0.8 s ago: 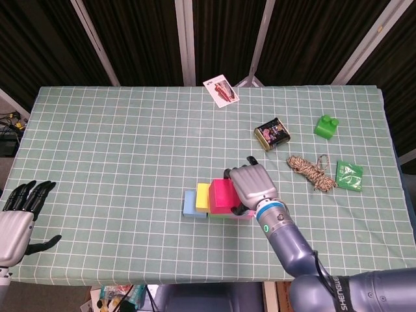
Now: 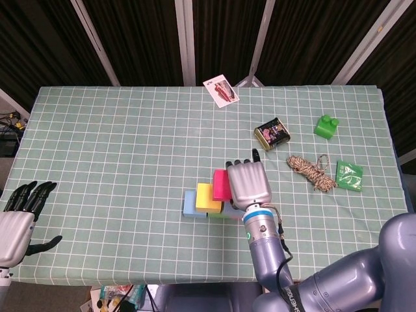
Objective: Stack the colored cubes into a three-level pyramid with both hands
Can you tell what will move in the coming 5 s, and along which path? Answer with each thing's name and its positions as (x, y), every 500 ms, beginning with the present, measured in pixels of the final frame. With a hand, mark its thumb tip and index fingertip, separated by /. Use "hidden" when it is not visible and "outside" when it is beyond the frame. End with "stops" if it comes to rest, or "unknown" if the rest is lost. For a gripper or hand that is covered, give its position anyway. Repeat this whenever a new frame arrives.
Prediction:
red cube: (228, 185) (229, 187) (228, 190) (227, 193) (228, 193) (228, 194) (229, 195) (230, 196) (230, 195) (230, 195) (228, 192)
right robot hand: (233, 201)/(228, 165) (234, 203)/(229, 166) (233, 206)/(227, 169) stops

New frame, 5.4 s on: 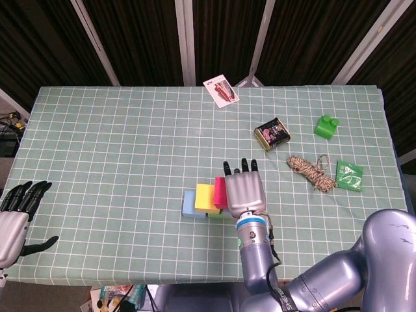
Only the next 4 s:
left robot hand: (57, 237)/(51, 183) (57, 237)/(51, 183) (57, 237)/(51, 183) (57, 237)/(51, 183) (57, 237)/(50, 183) (57, 237)/(50, 183) (57, 237)/(50, 183) (55, 236)/(47, 184) (51, 235)/(42, 185)
right robot hand: (233, 209)/(226, 162) (233, 211)/(226, 164) (232, 210)/(225, 162) (233, 210)/(227, 163) (233, 211)/(226, 163) (234, 209)/(226, 159) (250, 193)/(243, 140) (286, 181)/(284, 130) (308, 192)/(311, 144)

